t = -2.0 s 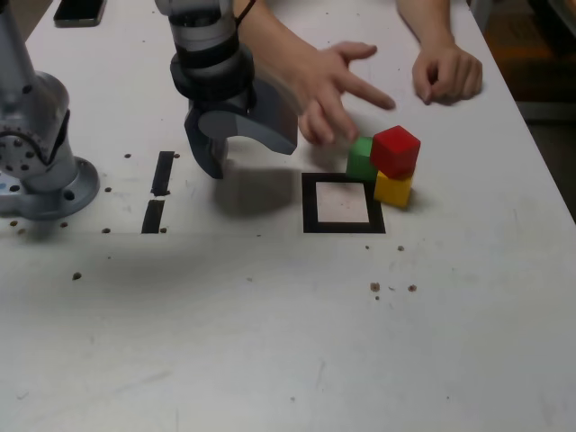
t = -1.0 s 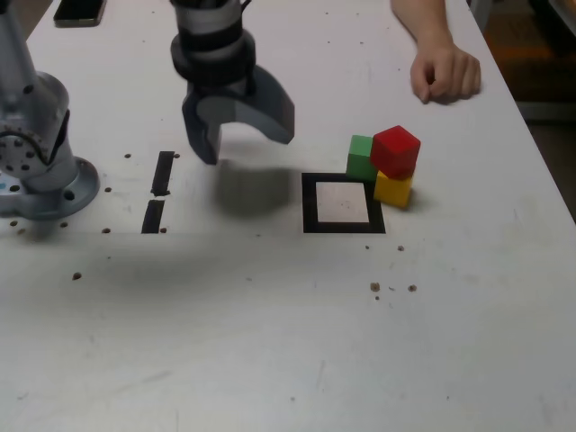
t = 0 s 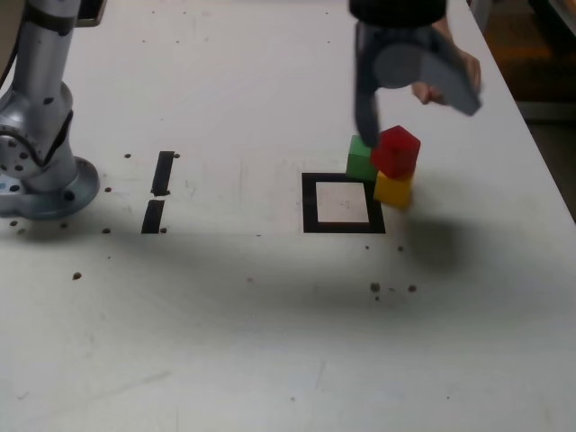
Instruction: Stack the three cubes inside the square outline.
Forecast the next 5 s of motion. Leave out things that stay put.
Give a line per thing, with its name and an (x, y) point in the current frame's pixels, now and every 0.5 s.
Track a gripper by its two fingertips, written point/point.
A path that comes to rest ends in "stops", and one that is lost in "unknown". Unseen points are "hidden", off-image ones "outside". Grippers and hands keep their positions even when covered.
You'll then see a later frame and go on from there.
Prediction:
red cube: (395, 152) (395, 152) (399, 153) (402, 153) (392, 154) (338, 138) (303, 172) (314, 196) (330, 195) (332, 195) (335, 199)
gripper: (458, 141)/(371, 137) (447, 141)/(367, 139) (451, 160)/(380, 160) (378, 157)/(374, 157) (367, 151)/(367, 151) (333, 129)/(333, 129) (276, 168)/(276, 168) (300, 190)/(300, 190) (318, 188)/(318, 188) (335, 190)/(322, 190) (372, 197)/(321, 195)

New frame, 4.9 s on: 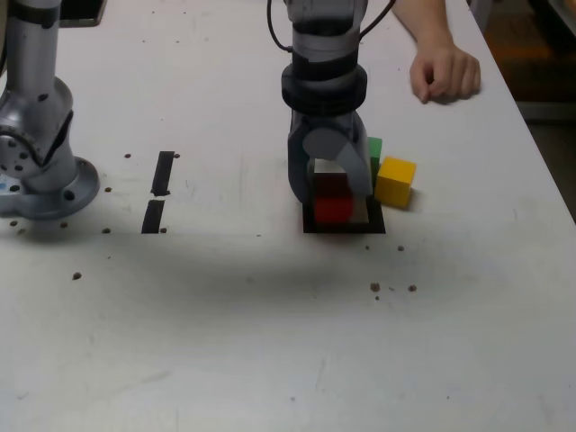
yellow cube: (395, 183) (395, 183) (395, 183) (395, 183) (395, 183) (395, 183) (395, 183) (395, 183) (397, 183) (404, 182) (420, 183)
gripper: (368, 196)/(319, 194) (391, 195)/(325, 194) (382, 151)/(312, 152) (380, 123)/(312, 116) (386, 140)/(322, 128) (416, 151)/(349, 135) (434, 191)/(365, 171) (443, 200)/(373, 179) (442, 213)/(373, 190) (453, 214)/(384, 193) (464, 219)/(394, 201)

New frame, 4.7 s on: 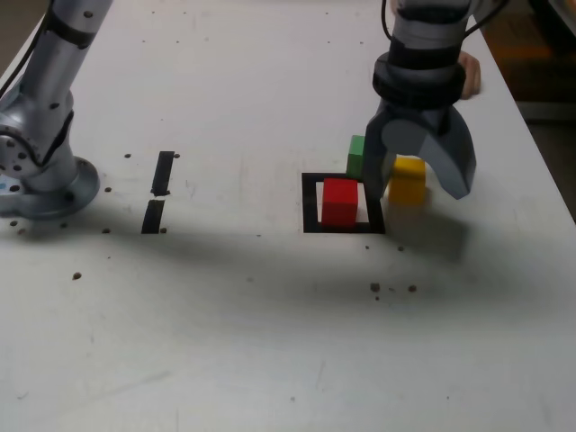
yellow cube: (408, 181) (428, 184) (444, 186) (445, 183) (431, 162) (356, 138) (335, 162) (337, 168) (339, 174) (341, 177) (343, 177)
gripper: (458, 215)/(389, 195) (462, 227)/(394, 210) (488, 224)/(420, 210) (427, 210)/(427, 210) (428, 183)/(428, 183) (332, 164)/(332, 164) (324, 195)/(323, 195) (341, 215)/(322, 212) (360, 214)/(326, 209) (392, 218)/(318, 206) (380, 178)/(303, 164)

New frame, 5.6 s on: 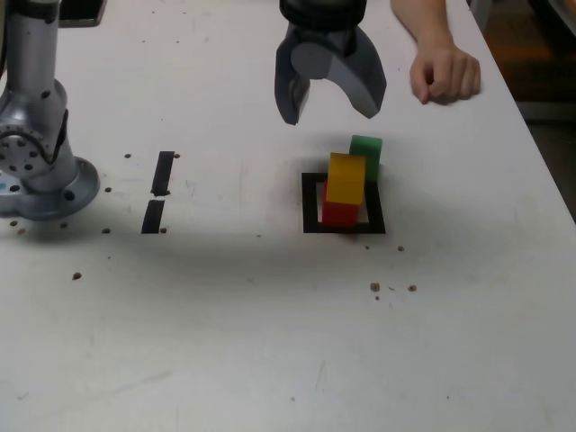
green cube: (364, 158) (364, 158) (364, 158) (364, 158) (365, 128) (356, 53) (343, 105) (344, 141) (345, 150) stops
gripper: (369, 135)/(300, 117) (383, 157)/(317, 137) (392, 183)/(328, 162) (352, 176)/(340, 172) (355, 135)/(355, 135) (342, 71)/(342, 71) (333, 128)/(330, 128) (345, 165)/(335, 164) (386, 178)/(330, 170) (405, 173)/(323, 161) (336, 97)/(256, 88)

